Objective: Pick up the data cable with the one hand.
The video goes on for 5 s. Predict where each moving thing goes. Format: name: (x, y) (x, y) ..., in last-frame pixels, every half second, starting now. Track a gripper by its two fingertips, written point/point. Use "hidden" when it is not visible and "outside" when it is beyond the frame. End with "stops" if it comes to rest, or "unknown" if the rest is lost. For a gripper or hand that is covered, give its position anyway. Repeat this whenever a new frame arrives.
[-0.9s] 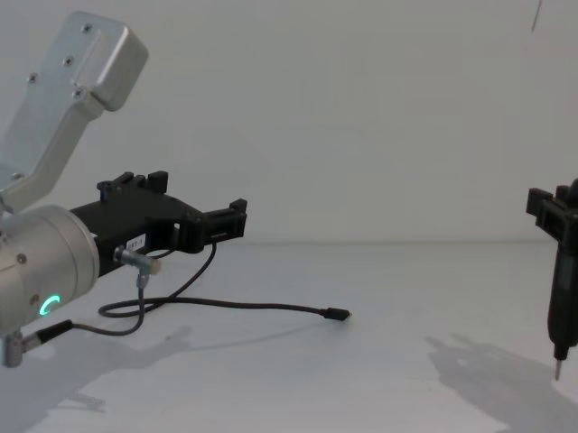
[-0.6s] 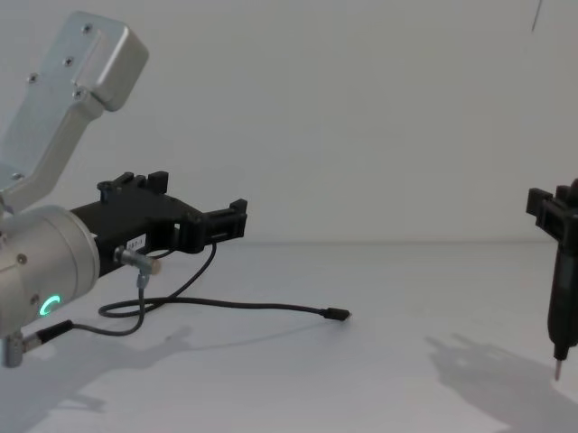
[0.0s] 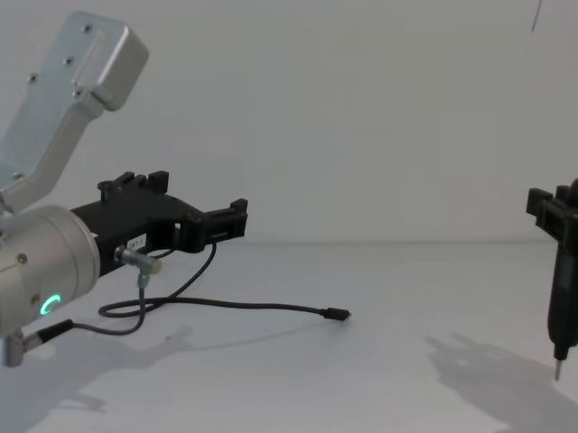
robot's left gripper: (171, 171)/(246, 202) (164, 159)/(237, 187) (160, 187)/(225, 221) (168, 223)/(224, 267) (179, 247)/(228, 297) (210, 254)/(249, 310) (232, 271)/(262, 325) (234, 294)/(249, 324) (236, 299)/(238, 303) (236, 265)/(239, 268) (213, 267)/(216, 270)

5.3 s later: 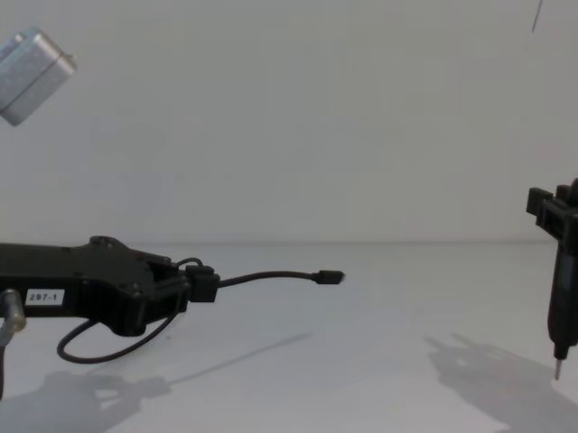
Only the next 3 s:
black data cable: (173, 300) (188, 309) (196, 313) stops
black voltage tester pen: (569, 274) (553, 246) (515, 215) (478, 201) (454, 191) (437, 191) (424, 188)
robot's left gripper: (219, 278)/(222, 282) (237, 288)/(240, 292) (244, 291)/(247, 296) stops
robot's right gripper: (534, 203)/(555, 201) (526, 173)/(547, 173) (481, 140)/(501, 144) (445, 129)/(465, 130) (427, 122)/(447, 123) (410, 122)/(429, 126) (398, 116)/(416, 120)

